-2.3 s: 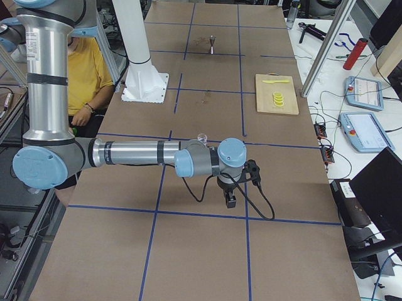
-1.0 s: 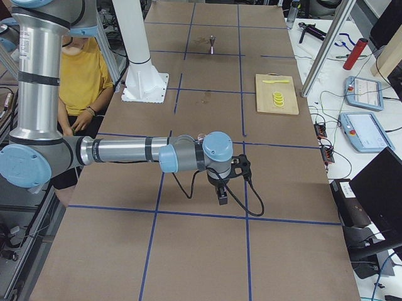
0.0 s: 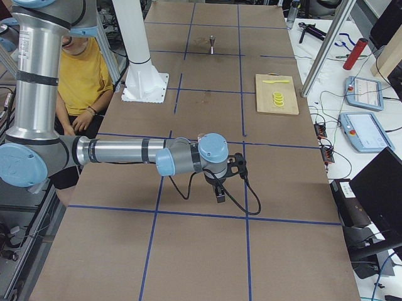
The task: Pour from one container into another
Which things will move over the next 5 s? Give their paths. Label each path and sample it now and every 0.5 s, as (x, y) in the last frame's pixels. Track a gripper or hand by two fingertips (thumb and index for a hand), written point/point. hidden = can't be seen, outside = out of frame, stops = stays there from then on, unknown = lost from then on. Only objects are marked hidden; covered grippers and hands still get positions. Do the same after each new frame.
hand on the left: (75, 133)/(72, 138) (75, 133)/(72, 138) (73, 132)/(70, 137) (69, 131)/(67, 136) (66, 130)/(65, 135) (64, 128)/(63, 133) (64, 121)/(65, 126) (65, 114)/(67, 120) (65, 110)/(68, 116) (65, 112)/(68, 117) outside
hand on the right: (75, 122)/(74, 130) (76, 122)/(75, 130) (73, 123)/(72, 130) (70, 123)/(69, 131) (67, 122)/(65, 130) (65, 117)/(62, 125) (64, 112)/(62, 120) (64, 107)/(61, 115) (63, 104)/(61, 113) stops
robot's left gripper: (235, 5)/(230, 9) (230, 28)/(226, 31) (221, 30)/(218, 34) (210, 31)/(209, 35) (206, 38)/(204, 43) (206, 42)/(204, 48) (210, 42)/(208, 48) (214, 41)/(213, 47) (214, 44)/(213, 49) (214, 47)/(214, 48) (215, 43)/(215, 44)

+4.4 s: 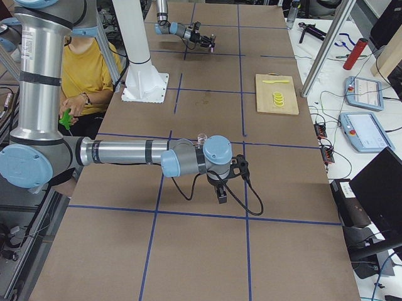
steel jigger: (212, 44) (213, 40) (214, 37) stops
robot's left gripper: (214, 47)/(214, 49) (215, 44)/(214, 46) (216, 40)/(216, 41) stops
robot's right gripper: (215, 178)/(221, 198) (215, 178)/(221, 198) (217, 172)/(224, 191) (223, 146)/(230, 163) (213, 124)/(219, 139) (202, 112)/(206, 125) (193, 118)/(195, 131) (192, 126)/(193, 139) (192, 127)/(193, 140) (194, 131)/(195, 144) (198, 135)/(198, 147)

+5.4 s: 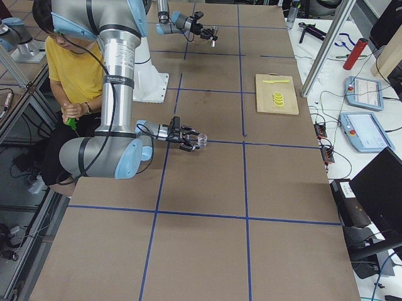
small clear glass cup: (202, 140) (202, 140) (203, 140) (203, 139) (205, 122) (207, 104) (210, 87) (214, 73) (217, 64) (219, 61) (220, 57)
steel jigger: (214, 36) (214, 36) (214, 36) (214, 36) (217, 41) (219, 47) (222, 52) (223, 58) (223, 62) (222, 64) (220, 66)
hand on the left: (68, 116)/(66, 123) (68, 116)/(66, 123) (68, 116)/(66, 123) (68, 116)/(66, 122) (68, 91)/(65, 94) (68, 63)/(63, 64) (69, 46)/(62, 44) (69, 46)/(63, 44) (70, 49)/(65, 48) (71, 57)/(70, 58) (73, 64)/(75, 68)
robot's left gripper: (217, 40)/(216, 42) (217, 40)/(216, 42) (217, 40)/(216, 42) (217, 40)/(216, 41) (216, 42)/(215, 43) (219, 47)/(217, 48) (227, 58)/(225, 60) (228, 63)/(225, 65) (225, 69)/(222, 70) (224, 72)/(221, 73) (223, 72)/(220, 73)
robot's right gripper: (200, 135)/(200, 147) (202, 135)/(202, 147) (203, 137)/(203, 146) (205, 139)/(206, 145) (208, 125)/(208, 130) (208, 103)/(210, 109) (209, 87)/(211, 92) (212, 74)/(215, 78) (217, 64)/(220, 67) (217, 59)/(221, 62) (218, 58)/(222, 60)

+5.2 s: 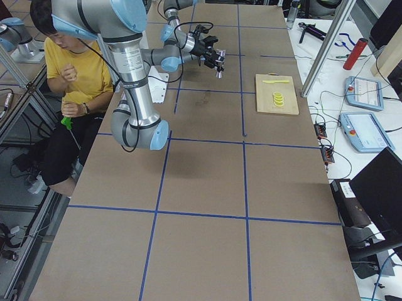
hand on the left: (73, 67)/(77, 73) (57, 52)/(58, 51) (45, 41)/(45, 36) (46, 42)/(45, 36) (47, 42)/(46, 36) (48, 42)/(46, 36) (51, 43)/(50, 37) (60, 50)/(61, 44) (65, 68)/(66, 67) (69, 87)/(71, 90) (73, 103)/(75, 110)
hand on the right: (65, 104)/(62, 111) (69, 103)/(66, 110) (71, 102)/(68, 110) (70, 103)/(67, 111) (69, 104)/(65, 111) (68, 105)/(65, 112) (68, 105)/(65, 112) (68, 105)/(65, 112) (70, 105)/(66, 111) (72, 105)/(67, 111) (73, 105)/(68, 111)

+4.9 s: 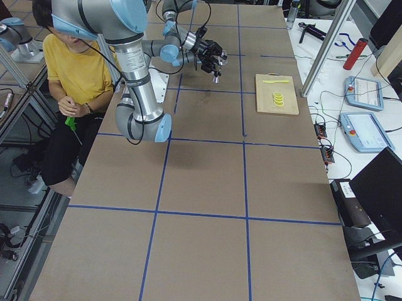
small clear glass cup: (222, 57) (223, 57) (223, 57) (223, 57) (222, 61) (221, 78) (219, 100) (217, 118) (214, 124) (210, 129) (209, 132)
steel jigger: (217, 72) (217, 72) (217, 72) (217, 72) (219, 67) (221, 59) (223, 49) (225, 42) stops
robot's left gripper: (220, 77)/(217, 78) (220, 77)/(217, 78) (220, 77)/(217, 78) (220, 77)/(217, 78) (223, 73)/(220, 74) (226, 61)/(223, 63) (226, 49)/(224, 51) (229, 45)/(227, 47) stops
robot's right gripper: (222, 64)/(226, 59) (222, 65)/(226, 60) (222, 65)/(226, 60) (222, 64)/(226, 60) (221, 63)/(225, 63) (221, 81)/(222, 85) (221, 104)/(221, 109) (219, 120)/(218, 126) (214, 129)/(214, 135) (211, 132)/(211, 138) (209, 133)/(209, 141)

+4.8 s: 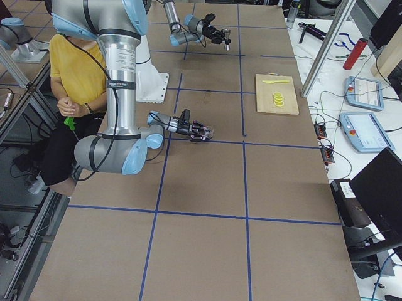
steel jigger: (227, 40) (227, 40) (228, 38) (228, 32) (229, 26) (225, 25) (221, 23) (218, 21) (211, 29) (210, 32) (209, 34)
hand on the left: (71, 103)/(75, 110) (71, 102)/(74, 109) (69, 104)/(71, 111) (61, 114)/(61, 119) (54, 123)/(52, 128) (56, 123)/(55, 128) (59, 123)/(58, 129) (61, 124)/(61, 129) (64, 122)/(65, 127) stops
hand on the right: (72, 105)/(67, 111) (72, 103)/(66, 110) (69, 103)/(63, 110) (60, 107)/(55, 115) (53, 111)/(48, 118) (56, 110)/(51, 118) (58, 110)/(54, 117) (61, 109)/(56, 117) (64, 105)/(60, 113) stops
robot's left gripper: (230, 43)/(229, 45) (231, 43)/(229, 45) (231, 43)/(229, 45) (231, 42)/(229, 44) (232, 29)/(231, 31) (225, 16)/(224, 18) (223, 21)/(222, 22) (220, 25)/(219, 27) (213, 34)/(212, 35) (212, 38)/(211, 39) (212, 37)/(211, 39)
robot's right gripper: (210, 133)/(210, 139) (208, 131)/(208, 140) (205, 124)/(205, 135) (197, 117)/(198, 130) (199, 110)/(200, 123) (206, 112)/(208, 124) stops

